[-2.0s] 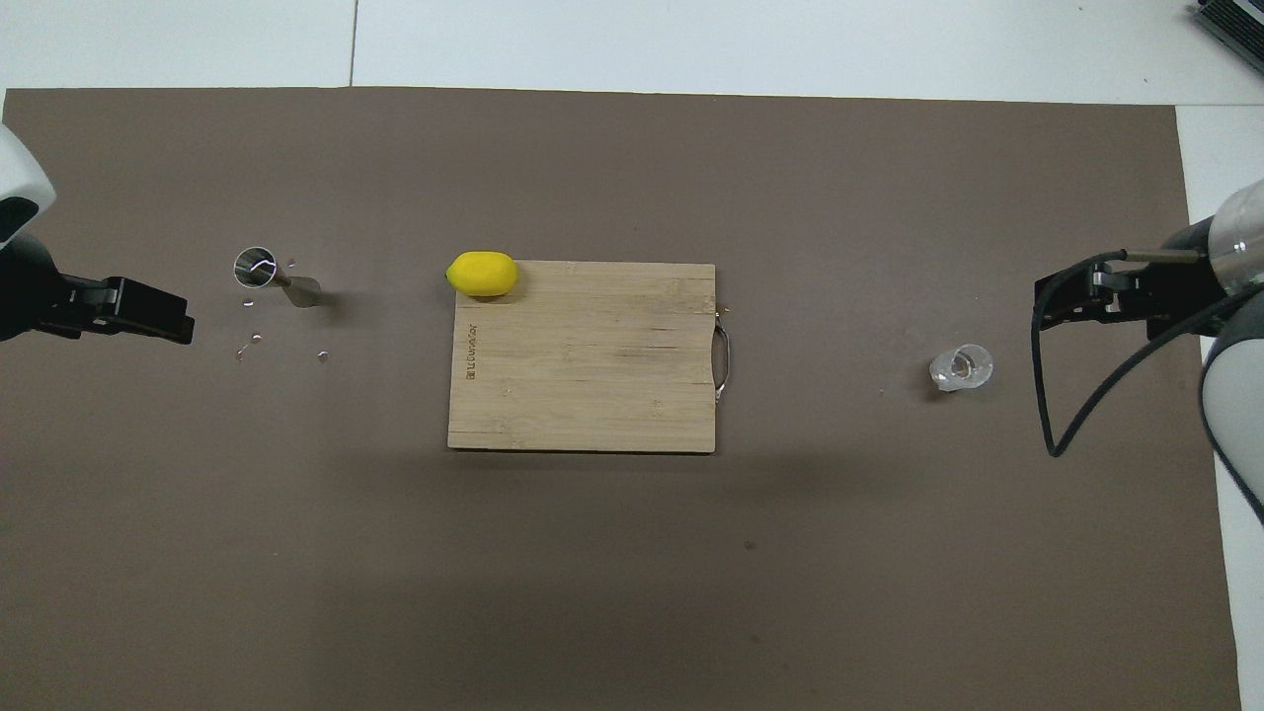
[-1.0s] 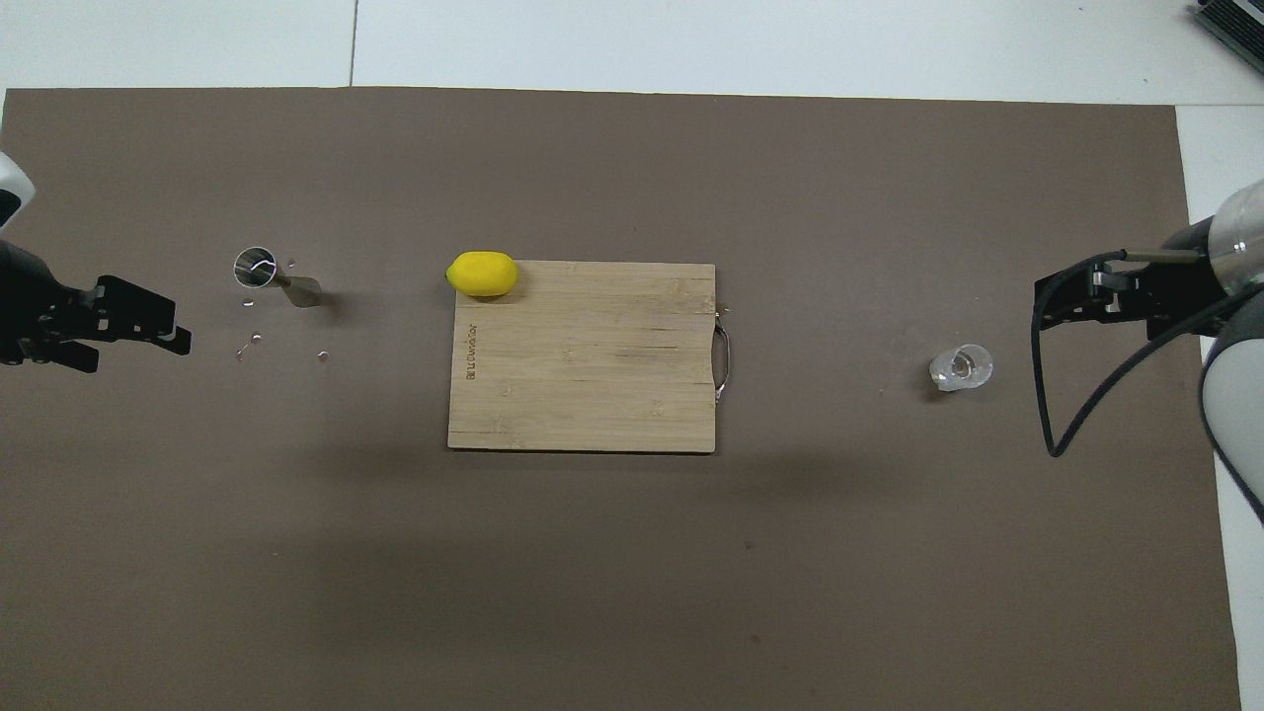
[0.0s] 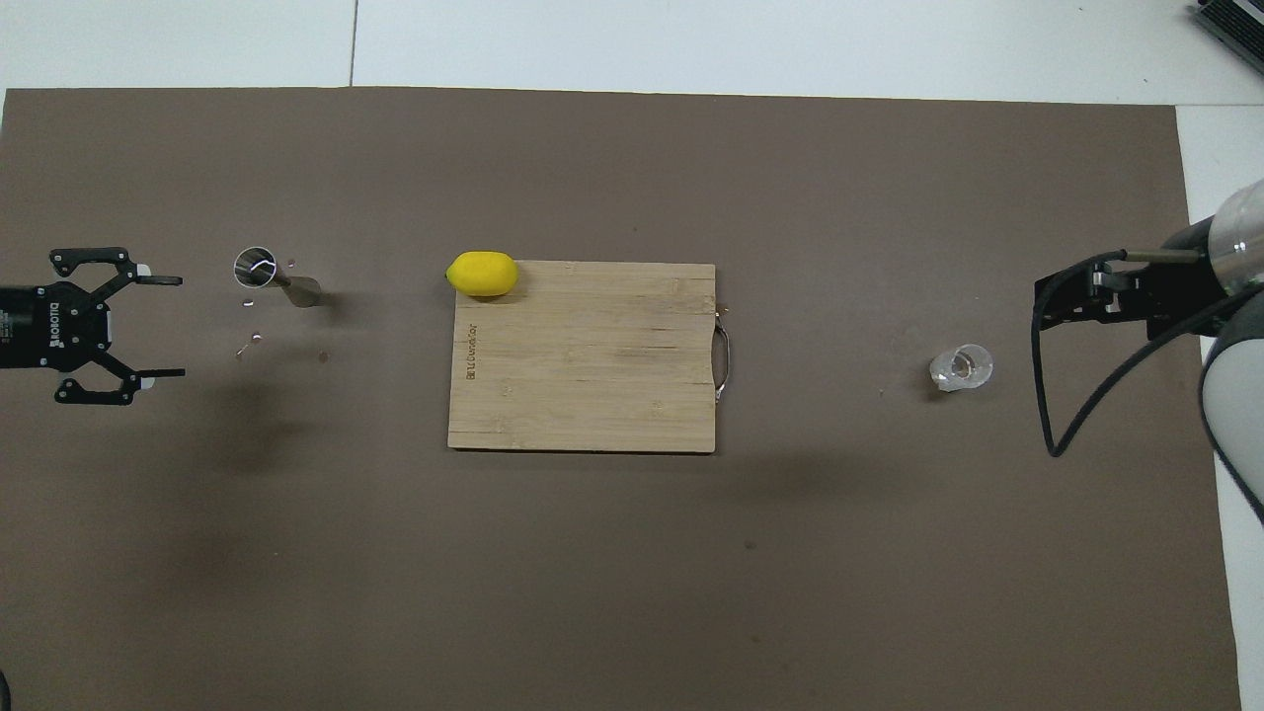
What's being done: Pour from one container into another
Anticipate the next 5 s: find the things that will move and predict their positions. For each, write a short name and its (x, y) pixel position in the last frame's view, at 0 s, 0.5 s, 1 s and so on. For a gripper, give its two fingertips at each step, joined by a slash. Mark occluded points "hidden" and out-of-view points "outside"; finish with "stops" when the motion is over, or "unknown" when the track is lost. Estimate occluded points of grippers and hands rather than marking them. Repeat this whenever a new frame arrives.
metal jigger: (275, 278) (275, 278) (275, 278) (275, 278) (275, 278) (275, 278) (275, 278) (288, 264) (400, 219) (585, 247) (634, 279)
robot's left gripper: (174, 284)/(177, 367) (182, 268)/(210, 338) (208, 266)/(241, 328) (214, 252)/(254, 307) (225, 244)/(266, 298) (234, 247)/(271, 294) (246, 255)/(268, 282) (255, 240)/(276, 268) (376, 190)/(393, 228) (574, 217)/(590, 258) (651, 268)/(668, 306)
robot's right gripper: (1150, 326)/(1043, 317) (1150, 326)/(1043, 317) (1150, 326)/(1043, 317) (1150, 326)/(1043, 317) (1150, 326)/(1043, 317) (1150, 326)/(1043, 317) (1150, 326)/(1043, 317) (1168, 327)/(1060, 314) (1174, 328)/(1067, 315) (1210, 314)/(1111, 288) (1148, 335)/(1082, 270)

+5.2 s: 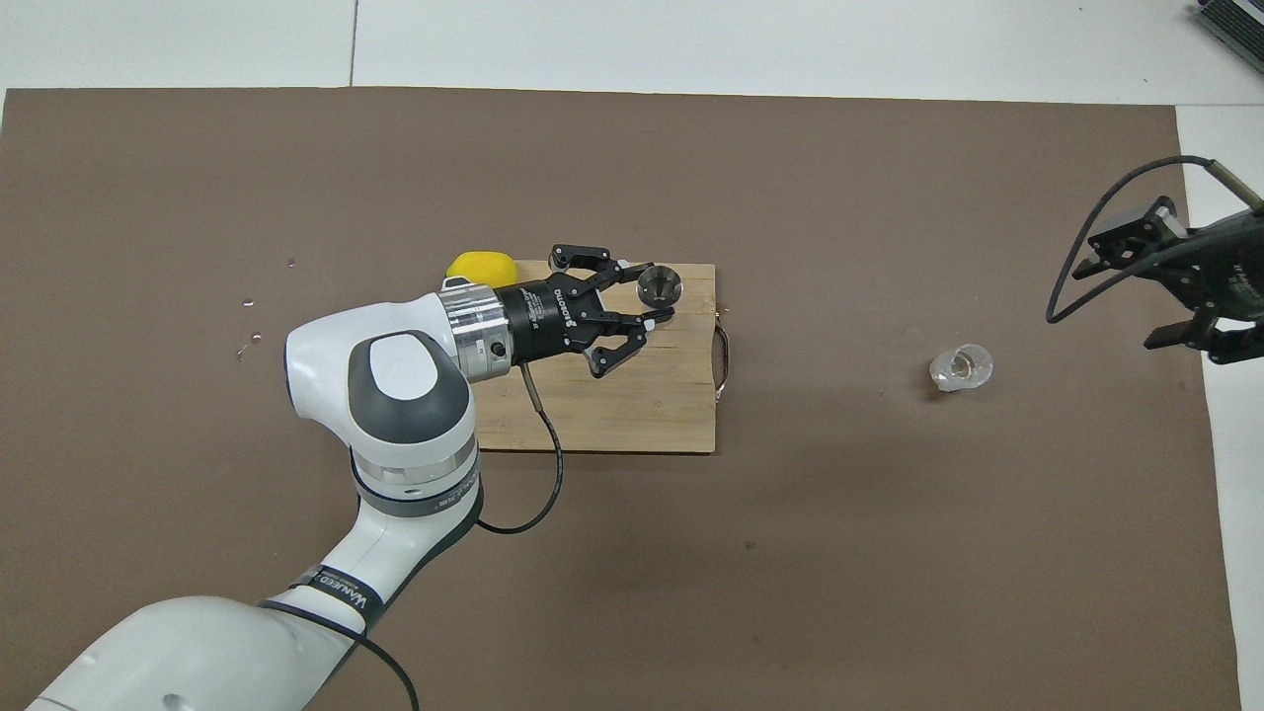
small clear glass: (960, 367) (960, 367) (960, 367) (960, 367) (960, 367) (960, 367) (960, 366) (956, 355) (932, 318) (868, 278) (784, 262)
robot's left gripper: (649, 274)/(666, 310) (642, 272)/(659, 308) (646, 267)/(664, 302) (648, 266)/(666, 300) (652, 270)/(670, 304) (641, 256)/(674, 321) (625, 237)/(652, 318) (528, 227)/(535, 314) (384, 157)/(389, 247) (322, 176)/(291, 255) (295, 259)/(215, 291)
robot's right gripper: (1109, 349)/(1064, 275) (1053, 355)/(1039, 279) (1028, 383)/(1016, 312) (999, 396)/(984, 331) (987, 404)/(968, 340) (966, 394)/(949, 328) (964, 393)/(950, 330) (956, 377)/(949, 341) (925, 338)/(923, 301) (861, 301)/(863, 263) (781, 290)/(785, 251)

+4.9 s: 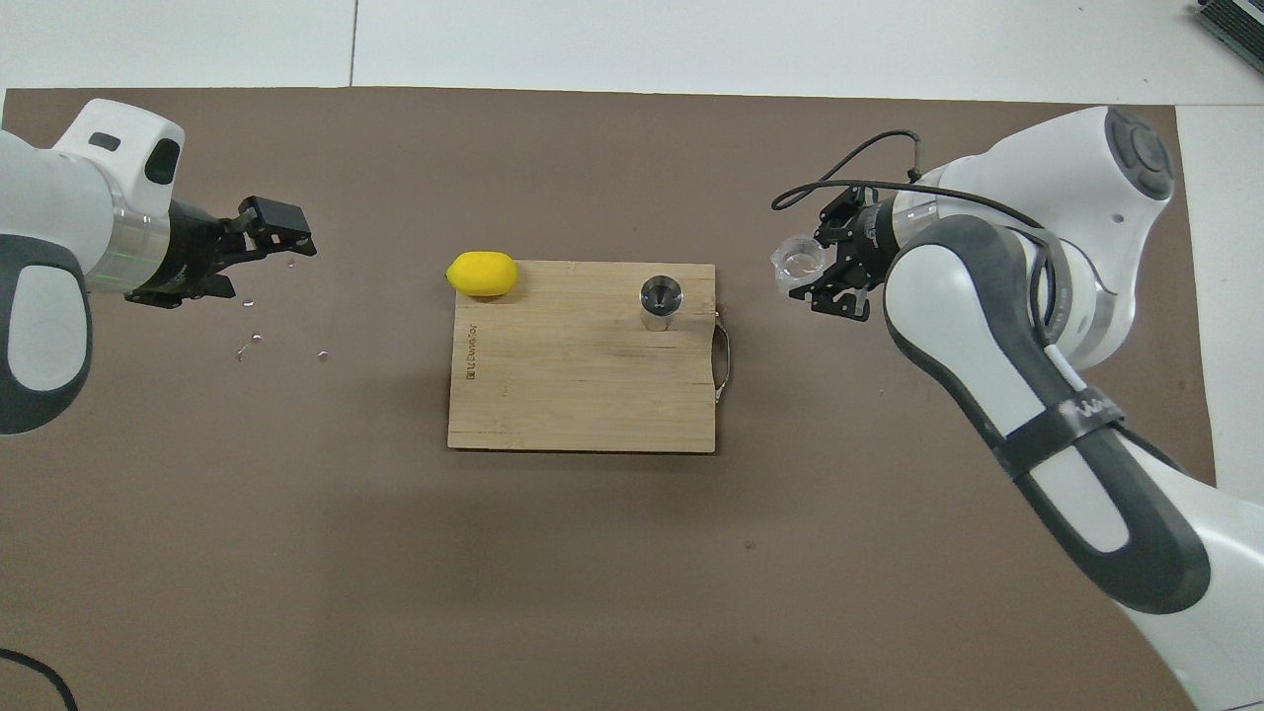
small clear glass: (798, 263) (737, 260) (715, 259) (695, 265) (693, 269) hidden hidden hidden hidden hidden hidden
robot's left gripper: (304, 244)/(230, 284) (235, 314)/(140, 324) (162, 333)/(54, 338) (186, 337)/(80, 339) (151, 331)/(38, 335) (159, 334)/(47, 338) stops
robot's right gripper: (798, 291)/(801, 252) (740, 287)/(743, 246) (720, 290)/(718, 248) (718, 283)/(711, 241) (724, 279)/(714, 238) (717, 277)/(703, 237) (714, 283)/(698, 243) stops

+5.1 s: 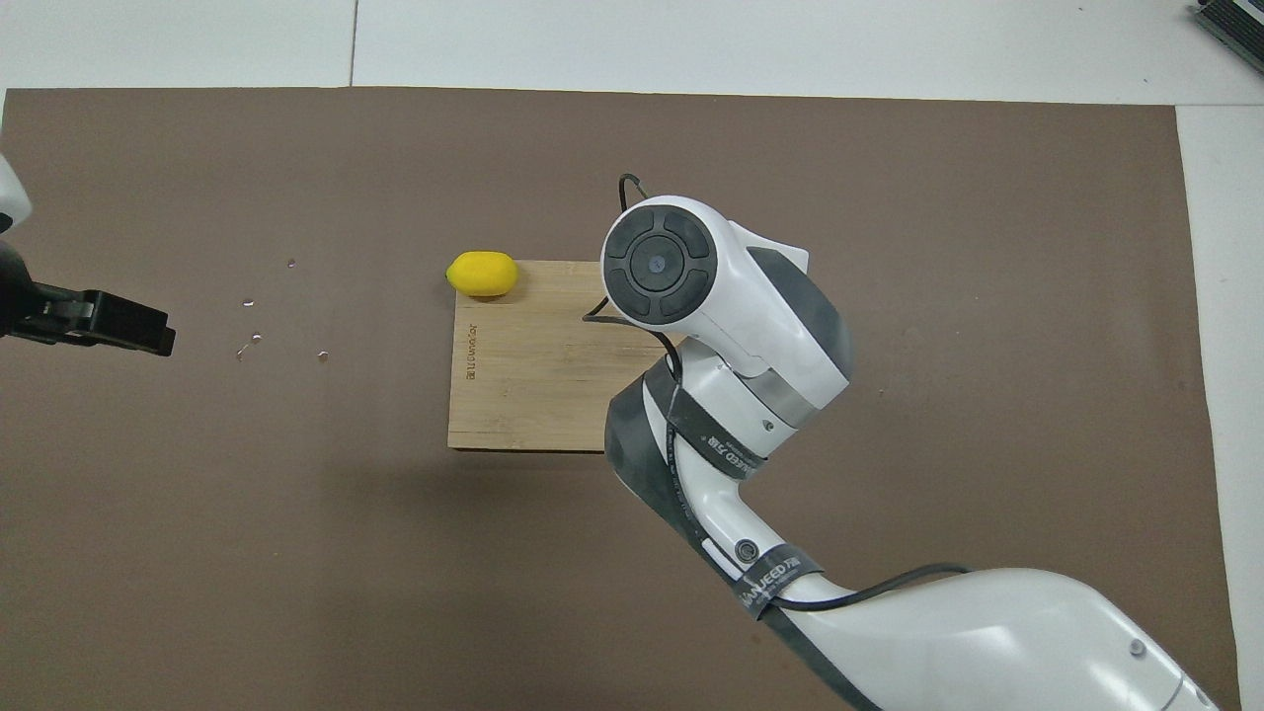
small clear glass: hidden (687, 271) (736, 261) (821, 274) (893, 313) (944, 336) (962, 355) stops
robot's right gripper: (717, 291)/(697, 253) (722, 284)/(708, 244) (758, 278)/(753, 237) (838, 307)/(835, 269) (888, 333)/(885, 297) (944, 355)/(939, 320) (957, 373)/(952, 338) (974, 387)/(965, 321) (1028, 394)/(1008, 327) (1039, 370)/(996, 311) (976, 356)/(914, 314)

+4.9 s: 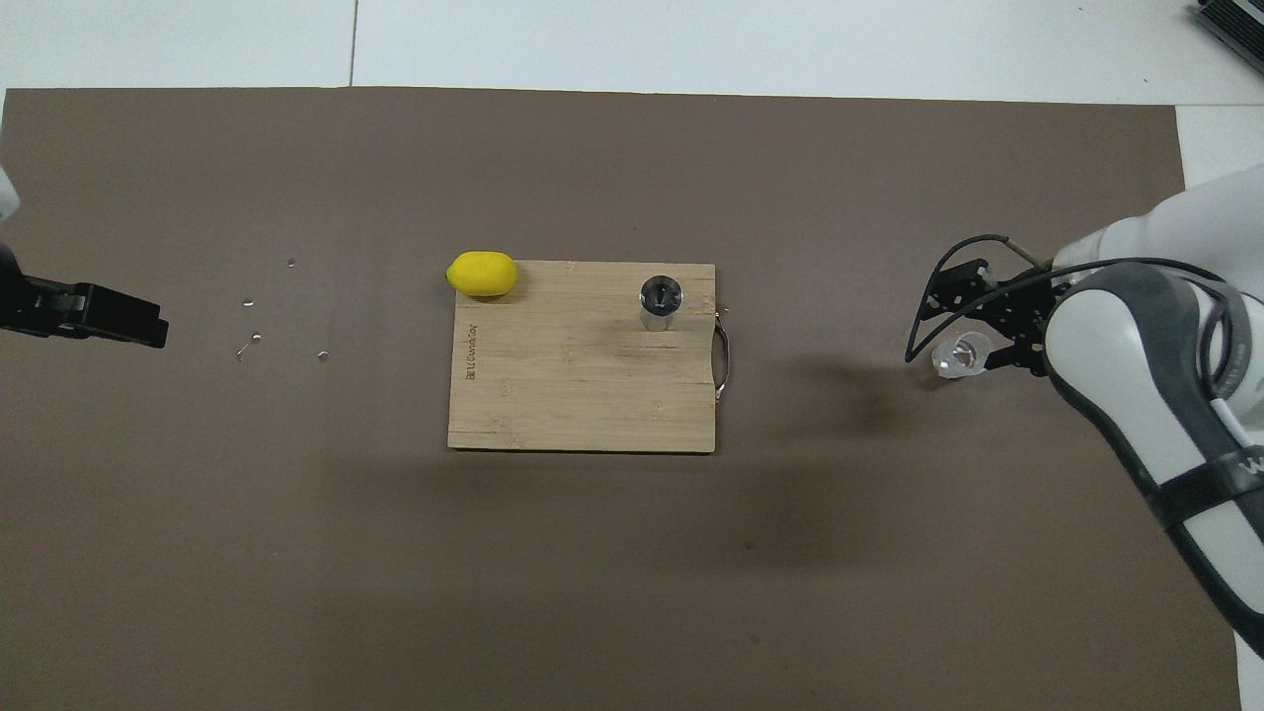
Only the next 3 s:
robot's right gripper: (987, 358)/(927, 313) (977, 339)/(901, 309) (1063, 303)/(968, 274) (1110, 317)/(1006, 291) (1099, 355)/(997, 332) stops

